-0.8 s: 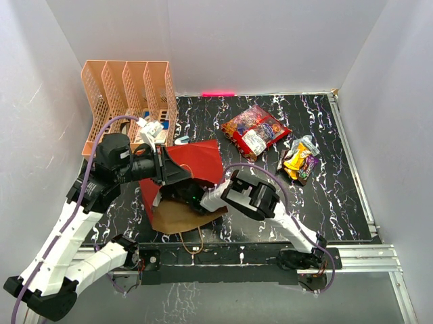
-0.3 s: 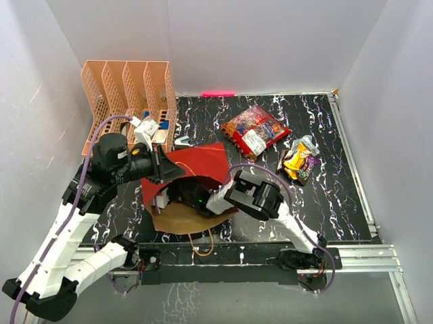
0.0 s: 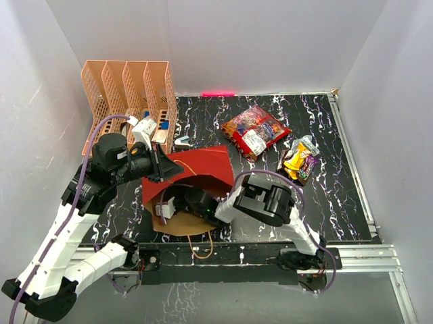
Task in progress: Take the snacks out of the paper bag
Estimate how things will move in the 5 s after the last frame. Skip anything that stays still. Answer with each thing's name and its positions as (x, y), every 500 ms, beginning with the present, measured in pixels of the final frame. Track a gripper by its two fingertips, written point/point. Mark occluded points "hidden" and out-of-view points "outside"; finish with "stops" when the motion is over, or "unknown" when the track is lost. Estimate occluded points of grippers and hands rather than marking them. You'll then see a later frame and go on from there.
red paper bag: (187, 190) (185, 186) (183, 184) (187, 183) (201, 184) (214, 185) (201, 184) (187, 183) (180, 182) (176, 182) (173, 182)
small purple snack packet: hidden (177, 195) (197, 199) hidden hidden hidden hidden (283, 143) stops
robot's left gripper: (183, 168)/(183, 168) (184, 165)/(184, 165) (185, 162)/(186, 162) (189, 160)/(189, 160) (200, 143)/(201, 143) (205, 134)/(205, 133) (184, 155)/(184, 155) (159, 158)/(173, 152) (137, 144)/(162, 139) (110, 143)/(138, 137) (66, 119)/(99, 116)
robot's right gripper: (167, 188)/(167, 184) (175, 196)/(175, 193) (196, 202)/(197, 198) (243, 135)/(246, 133) (298, 129)/(300, 130) (295, 139)/(297, 140) (290, 139)/(294, 140) (281, 137)/(296, 142) (274, 128)/(297, 132) (296, 98)/(326, 97) (328, 84)/(364, 81)

